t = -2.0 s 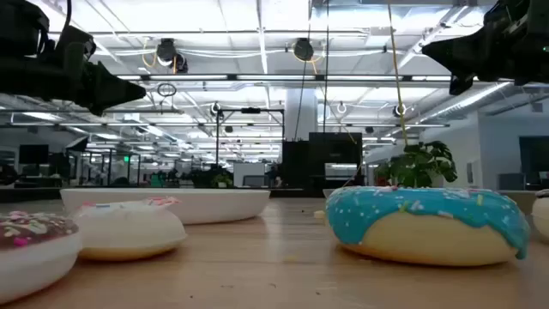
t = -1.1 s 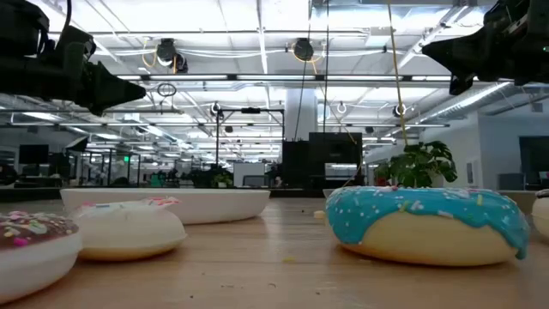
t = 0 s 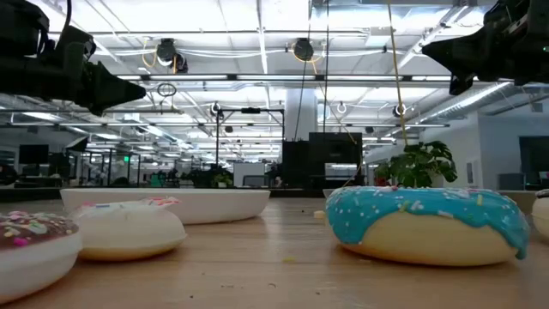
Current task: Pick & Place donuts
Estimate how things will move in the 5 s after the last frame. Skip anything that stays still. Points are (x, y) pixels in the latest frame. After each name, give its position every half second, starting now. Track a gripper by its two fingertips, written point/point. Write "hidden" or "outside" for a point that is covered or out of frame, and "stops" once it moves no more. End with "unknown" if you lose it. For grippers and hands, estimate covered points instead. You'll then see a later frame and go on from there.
robot's left gripper: (148, 93)/(147, 92) (148, 93)/(147, 92) (148, 93)/(147, 92) (148, 93)/(147, 92) (148, 93)/(147, 92) (148, 93)/(147, 92) (148, 93)/(147, 90) (146, 63)/(144, 59) (148, 44)/(147, 40) (41, 66)/(31, 60) outside

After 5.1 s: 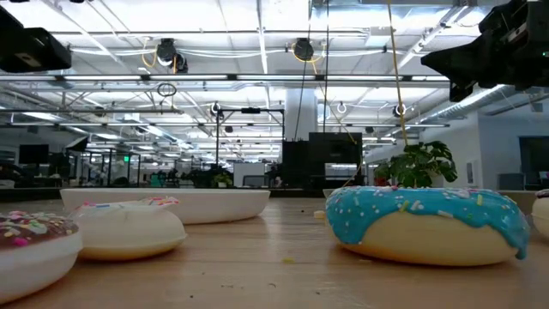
blue frosted donut: hidden hidden hidden hidden hidden hidden hidden (151, 81) (186, 169) (185, 193) (186, 195)
robot's left gripper: outside outside outside outside outside outside outside (166, 93)/(163, 93) (196, 186)/(193, 186) (185, 201)/(179, 202) (206, 184)/(186, 190)

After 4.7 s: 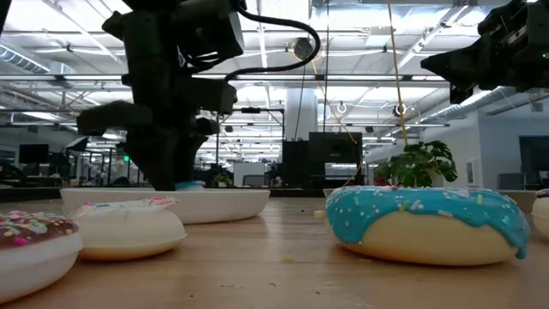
robot's left gripper: (191, 198)/(177, 203) (211, 167)/(190, 172) (219, 68)/(205, 60) (109, 25)/(107, 24) (106, 18)/(102, 15) (94, 71)/(88, 69) (11, 44)/outside outside outside outside outside

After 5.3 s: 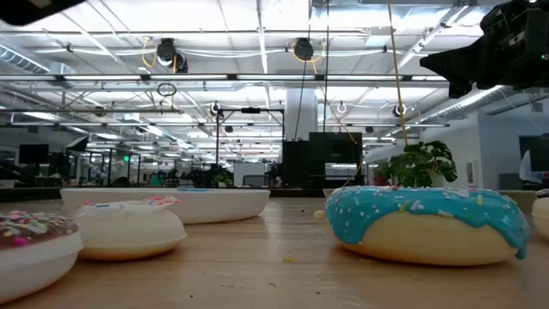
red frosted donut: hidden hidden hidden hidden hidden hidden (106, 0) (118, 74) (138, 198) stops
robot's left gripper: outside outside outside outside outside outside outside (144, 99)/(139, 99) (134, 210)/(131, 211) (139, 203)/(121, 212) (166, 150)/(140, 154)

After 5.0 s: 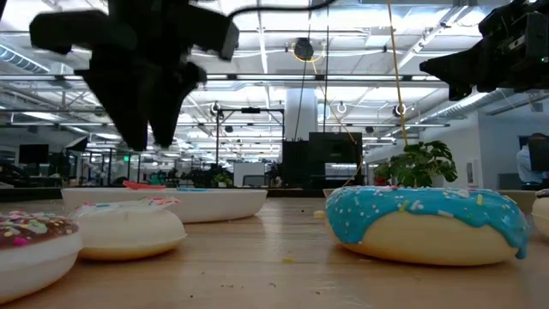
robot's left gripper: (166, 150)/(140, 154) (178, 39)/(157, 21) outside (169, 96)/(167, 95) (190, 84)/(188, 83) (219, 95)/(188, 85) (176, 185)/(136, 191) (184, 187)/(138, 192) (193, 188)/(137, 194) (172, 247)/(111, 264) (138, 260)/(124, 263)

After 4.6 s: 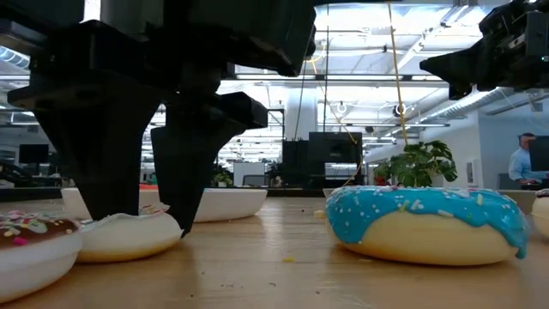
white frosted donut with sprinkles: (123, 233) (128, 231) (151, 212) (188, 181) (226, 159) (222, 171) (220, 181) (220, 188) (220, 194) stops
robot's left gripper: (171, 249)/(111, 265) (135, 261)/(130, 262) (179, 136)/(176, 136) (225, 54)/(224, 53) (223, 163)/(221, 163) (223, 198)/(209, 200) (236, 169)/(216, 172) (231, 170)/(229, 170) (248, 167)/(233, 174) (237, 153)/(220, 158) (208, 36)/(199, 27)

